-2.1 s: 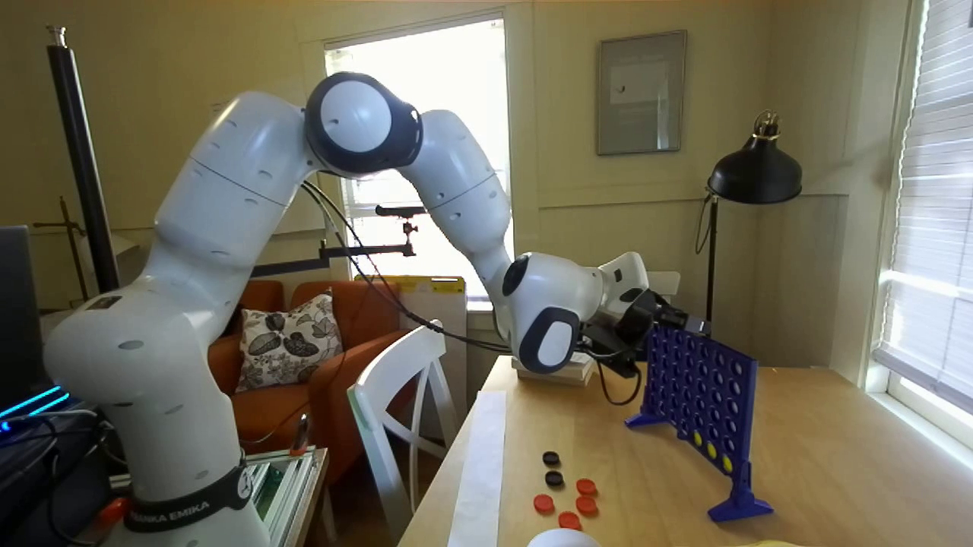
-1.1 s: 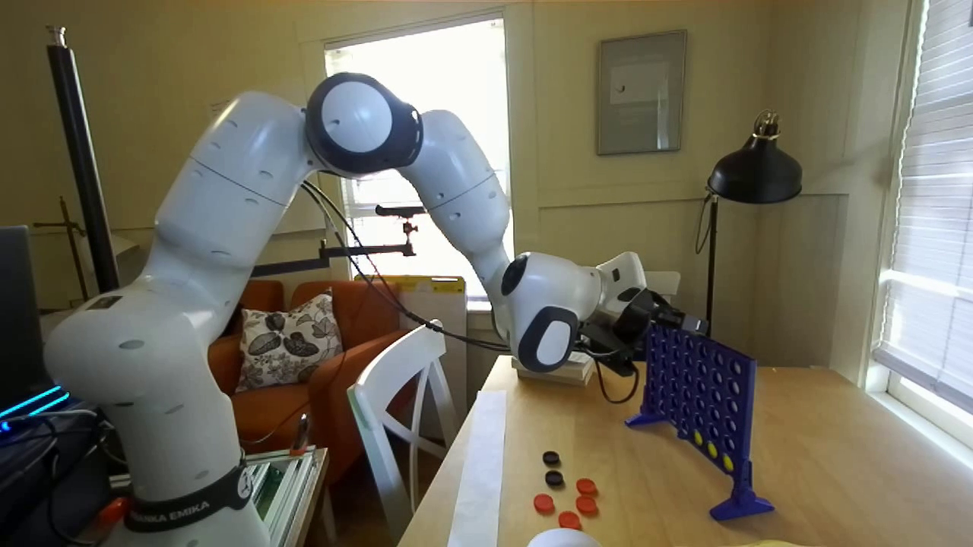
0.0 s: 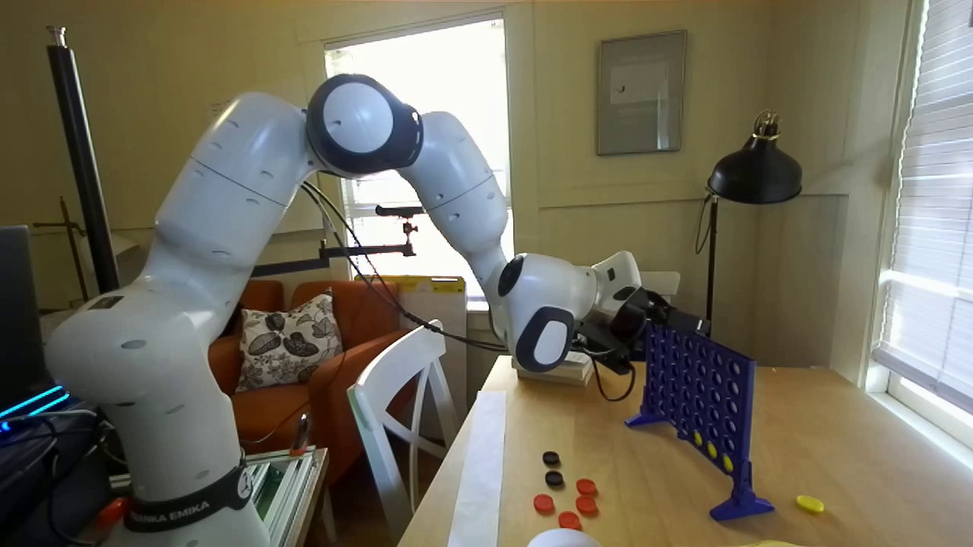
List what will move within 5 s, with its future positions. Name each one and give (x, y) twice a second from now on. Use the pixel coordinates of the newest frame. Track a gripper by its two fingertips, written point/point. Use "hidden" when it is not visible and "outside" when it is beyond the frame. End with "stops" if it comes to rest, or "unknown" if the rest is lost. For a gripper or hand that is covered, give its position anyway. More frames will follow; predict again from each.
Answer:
gripper: (703, 325)/(667, 314) (691, 303)/(656, 293) (659, 303)/(629, 288) (615, 327)/(593, 304) (592, 382)/(583, 348) (592, 424)/(590, 383) (590, 424)/(588, 383) (600, 450)/(599, 410) (650, 453)/(635, 412) (678, 453)/(659, 407) (739, 449)/(713, 399)

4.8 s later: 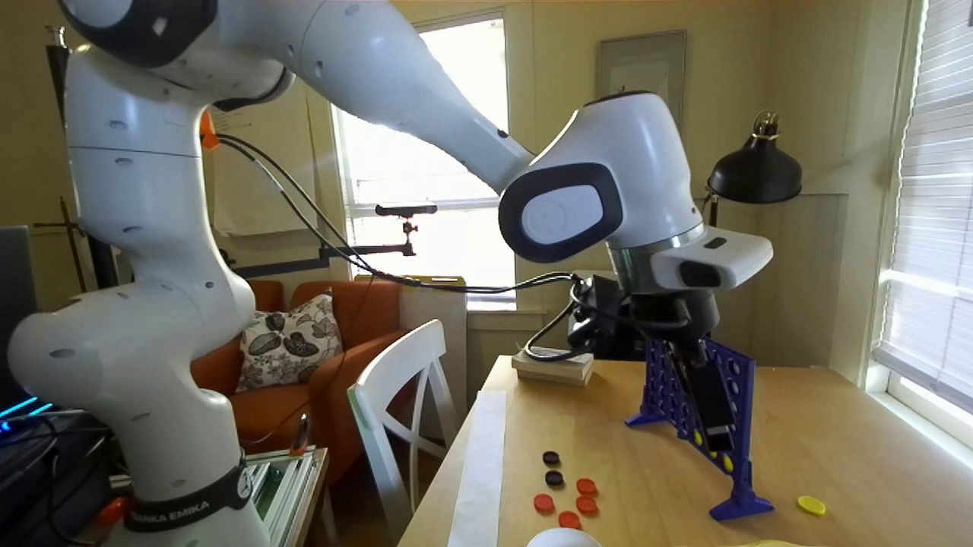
gripper: (719, 448)/(695, 400) (742, 452)/(716, 401) (752, 455)/(725, 403) (808, 468)/(772, 412) (832, 473)/(793, 418) (856, 481)/(811, 427) (867, 493)/(818, 438) (869, 496)/(819, 440) (838, 491)/(794, 436) (811, 485)/(771, 432) (799, 483)/(761, 431)

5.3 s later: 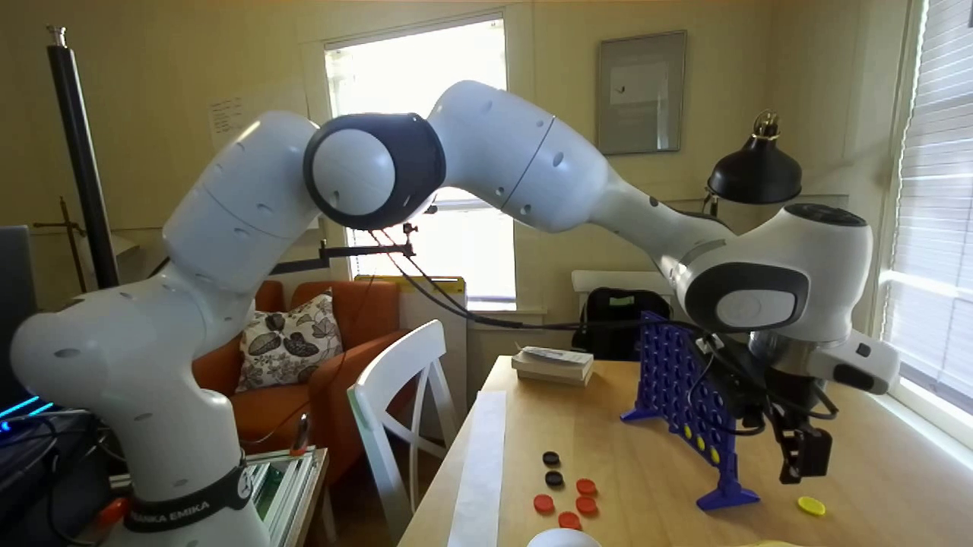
gripper: (790, 482)/(754, 431) (778, 475)/(743, 427) (804, 488)/(760, 439) (820, 497)/(771, 448) (820, 496)/(771, 447) (821, 496)/(769, 449) (825, 504)/(769, 457) (830, 507)/(772, 461) (834, 514)/(775, 468) (837, 513)/(777, 469) (831, 513)/(790, 483)

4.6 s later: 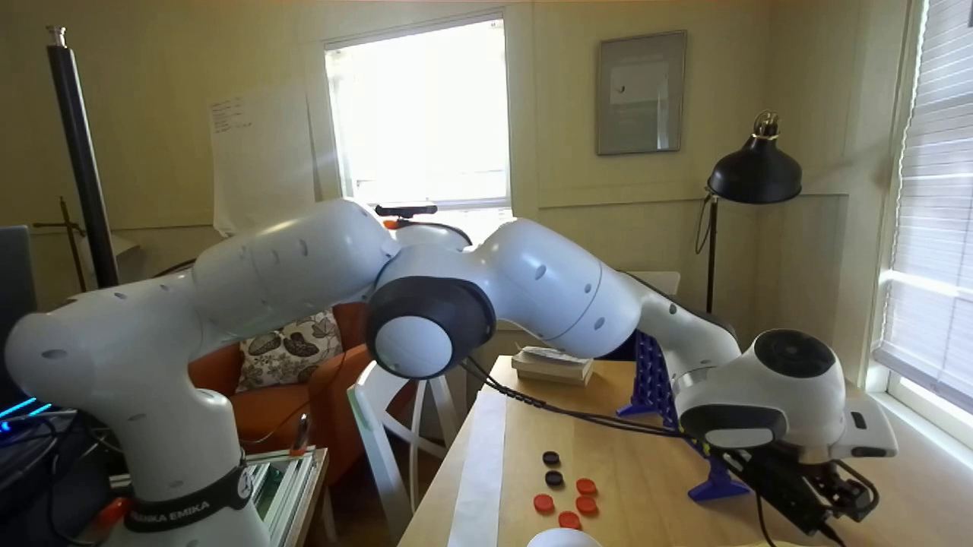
yellow game disc: hidden hidden hidden hidden hidden hidden hidden (816, 521) (787, 519) (753, 507) (715, 499)
gripper: (837, 513)/(778, 470) (829, 512)/(795, 486) (833, 511)/(805, 490) (848, 519)/(788, 478) (844, 520)/(790, 488) (835, 513)/(812, 499) (836, 517)/(814, 505) (836, 527)/(812, 514) (808, 528)/(786, 515) (770, 510)/(749, 497) (736, 509)/(718, 495)

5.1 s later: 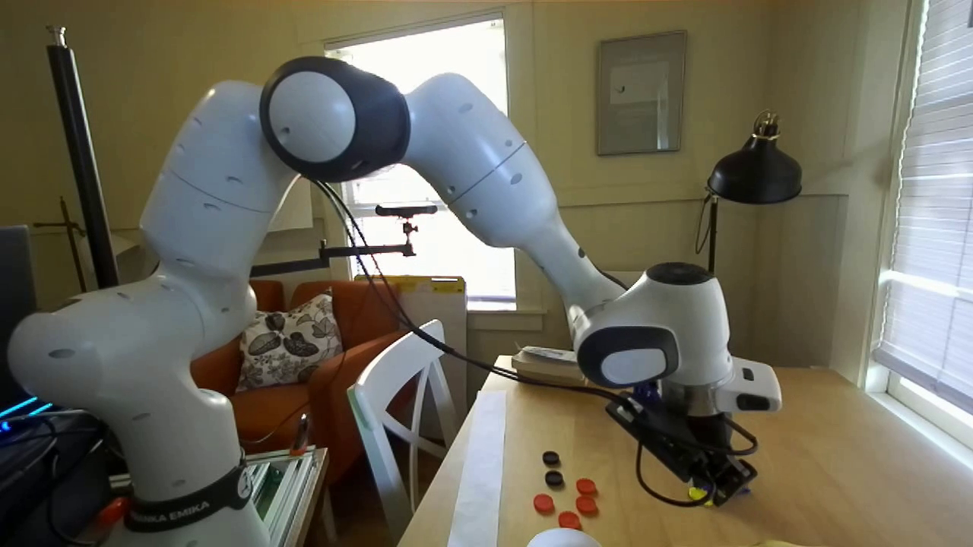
yellow game disc: (699, 494) (665, 476) (650, 464) (635, 469) stops
gripper: (722, 503)/(704, 488) (678, 482)/(664, 469) (661, 469)/(649, 457) (647, 471)/(638, 459) (648, 471)/(639, 460) (651, 472)/(633, 449) (657, 473)/(630, 441) (654, 476)/(630, 447) (649, 473)/(633, 454) (649, 472)/(635, 455) (649, 477)/(626, 451)

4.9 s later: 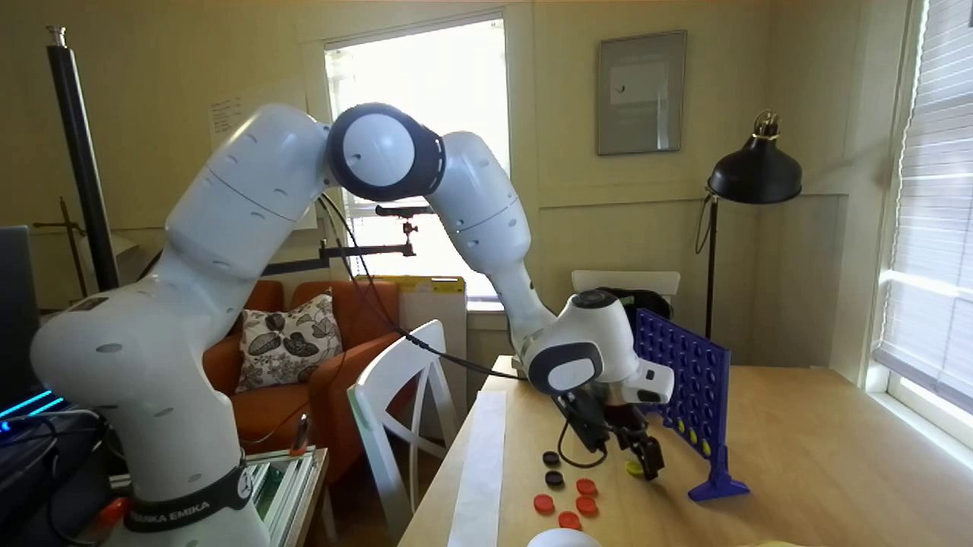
yellow game disc: (637, 469) (638, 469) (636, 453) (635, 434) (643, 402) (631, 386) (628, 366) (631, 355) (637, 345) stops
gripper: (651, 476)/(627, 448) (650, 476)/(637, 463) (647, 470)/(636, 458) (646, 439)/(635, 428) (658, 405)/(646, 394) (642, 390)/(631, 380) (639, 370)/(628, 360) (644, 355)/(632, 346) (650, 342)/(637, 335) stops

